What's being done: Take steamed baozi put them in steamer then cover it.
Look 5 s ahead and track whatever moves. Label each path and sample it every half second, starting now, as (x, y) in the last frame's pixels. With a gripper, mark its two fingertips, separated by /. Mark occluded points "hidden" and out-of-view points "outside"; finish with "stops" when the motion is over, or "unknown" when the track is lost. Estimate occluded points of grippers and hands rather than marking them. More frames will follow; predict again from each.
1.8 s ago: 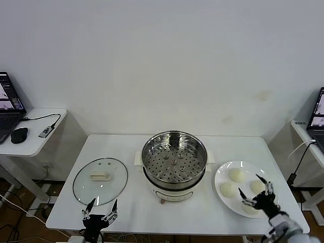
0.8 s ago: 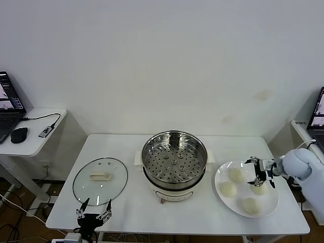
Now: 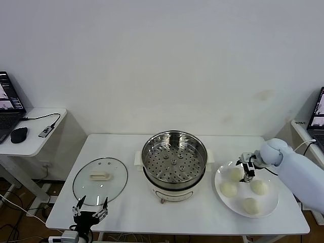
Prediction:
white baozi: (237, 175) (236, 175) (240, 170) (234, 138) (190, 129) (183, 136) (175, 143) (173, 146) stops
robot's left gripper: (86, 195)/(108, 197) (87, 195)/(108, 196) (87, 194)/(108, 196) (86, 192)/(107, 194) (83, 191)/(105, 192) (82, 189)/(104, 190) (82, 189)/(104, 189) (82, 189)/(104, 189) (83, 186)/(105, 188) stops
robot's right gripper: (237, 167)/(240, 182) (237, 170)/(240, 181) (243, 160)/(245, 172) (225, 126)/(227, 138) (181, 127)/(187, 138) (167, 136)/(177, 144) (168, 141)/(180, 147) (167, 136)/(183, 145) (195, 130)/(206, 147) (231, 150)/(239, 170) (241, 171)/(248, 191)

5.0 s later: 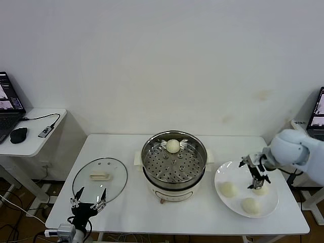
white baozi: (228, 189) (228, 189) (228, 189) (230, 184) (233, 170) (221, 155) (187, 146) (161, 151) (156, 156) stops
robot's right gripper: (241, 171)/(248, 191) (235, 179)/(241, 198) (229, 180)/(235, 198) (228, 184)/(232, 197) (234, 172)/(238, 185) (220, 142)/(222, 156) (179, 138)/(181, 152) (160, 147)/(161, 160) (158, 149)/(159, 165) (176, 139)/(179, 158) (217, 151)/(225, 172)

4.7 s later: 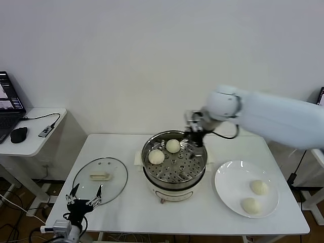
white baozi: (251, 206) (251, 206) (251, 206) (251, 206) (251, 206) (251, 198) (250, 186) (230, 152) (198, 145) (178, 159) (173, 167)
robot's right gripper: (192, 141)/(198, 161) (232, 161)/(240, 182) (252, 183)/(261, 203) (251, 193)/(260, 213) (249, 197)/(256, 215) (251, 200)/(255, 212) (248, 180)/(252, 191) (231, 140)/(233, 152) (189, 141)/(193, 152) (172, 157)/(180, 167) (168, 166)/(177, 174)

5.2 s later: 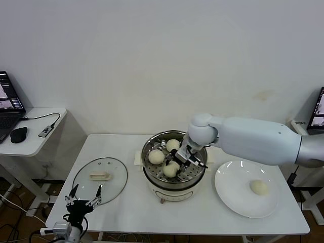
white baozi: (259, 187) (259, 187) (259, 187) (259, 187) (259, 187) (259, 187) (259, 187) (259, 186) (256, 177) (239, 165) (214, 157)
robot's right gripper: (168, 167)/(177, 175) (169, 156)/(185, 171) (196, 144)/(209, 162) (245, 152)/(252, 172) (266, 168)/(271, 188) (266, 175)/(270, 194) (262, 179)/(265, 196) (261, 181)/(263, 193) (260, 174)/(262, 186) (243, 145)/(244, 157) (210, 131)/(211, 144)

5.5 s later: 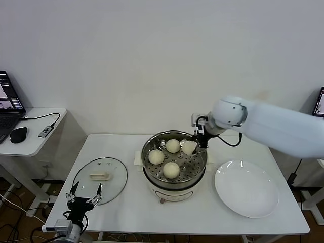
white baozi: (190, 148) (187, 153) stops
robot's left gripper: (80, 181)/(102, 182) (79, 181)/(101, 182) (79, 181)/(101, 182) (80, 181)/(102, 183) (82, 180)/(104, 181) (80, 176)/(103, 179) (84, 175)/(99, 186) (91, 171)/(97, 183) (92, 163)/(96, 176) (95, 160)/(99, 172) (97, 159)/(100, 169)
robot's right gripper: (194, 142)/(194, 154) (190, 148)/(190, 159) (190, 141)/(189, 159) (193, 135)/(189, 154) (195, 124)/(183, 142) (227, 122)/(207, 134) (280, 153)/(255, 156) (295, 172)/(269, 172) (292, 177)/(266, 175) (287, 179)/(262, 178) (281, 180)/(255, 179)

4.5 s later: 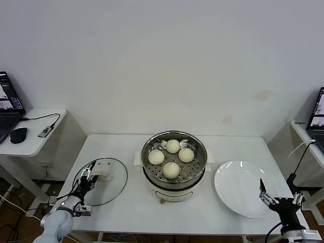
glass lid with cream handle: (100, 181) (100, 181) (99, 181) (91, 174) (89, 165) (113, 156) (142, 155) (162, 154) (172, 155) (174, 157) (174, 157)
robot's left gripper: (95, 160)/(99, 172) (97, 159)/(100, 169) (99, 164)/(100, 167) (93, 161)/(93, 162) (83, 145)/(84, 146) (108, 135)/(109, 137) (139, 133)/(139, 135) (162, 131)/(162, 132) (173, 133)/(173, 134) (174, 135)/(174, 136) (174, 135)/(174, 137)
robot's right gripper: (287, 179)/(262, 178) (281, 180)/(255, 179) (275, 181)/(251, 181) (270, 180)/(246, 181) (263, 179)/(240, 182) (256, 181)/(233, 183) (252, 183)/(230, 186) (252, 184)/(230, 187) stops

